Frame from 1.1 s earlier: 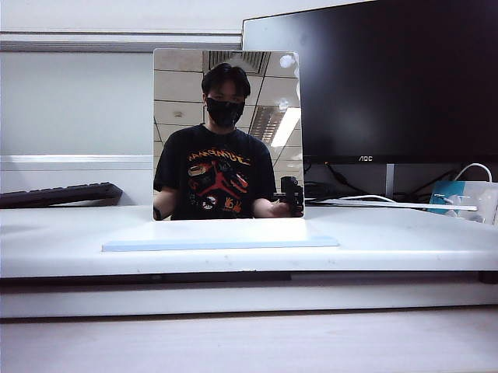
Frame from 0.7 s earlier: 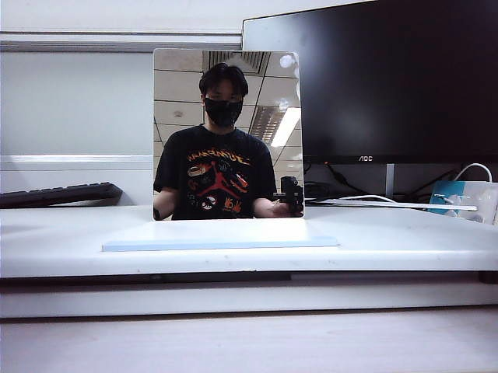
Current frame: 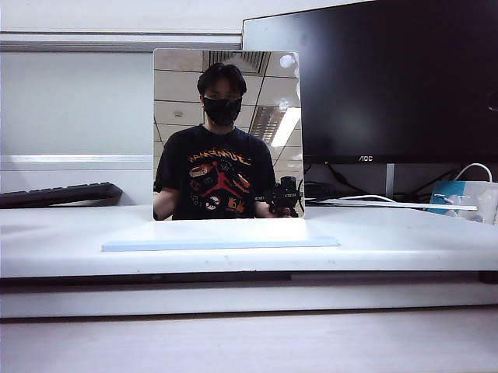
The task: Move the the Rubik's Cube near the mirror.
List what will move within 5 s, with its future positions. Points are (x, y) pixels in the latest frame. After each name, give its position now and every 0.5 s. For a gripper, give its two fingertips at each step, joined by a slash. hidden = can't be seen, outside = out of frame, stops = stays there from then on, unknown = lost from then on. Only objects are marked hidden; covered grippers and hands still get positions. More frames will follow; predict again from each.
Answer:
Rubik's Cube: hidden hidden hidden hidden (13, 195) (109, 148) (175, 156) (209, 204) (220, 205) stops
robot's left gripper: outside outside outside outside outside (90, 152)/(131, 132) (191, 168)/(241, 154) (186, 210)/(237, 195) (192, 180)/(262, 160) (140, 44)/(185, 43) outside

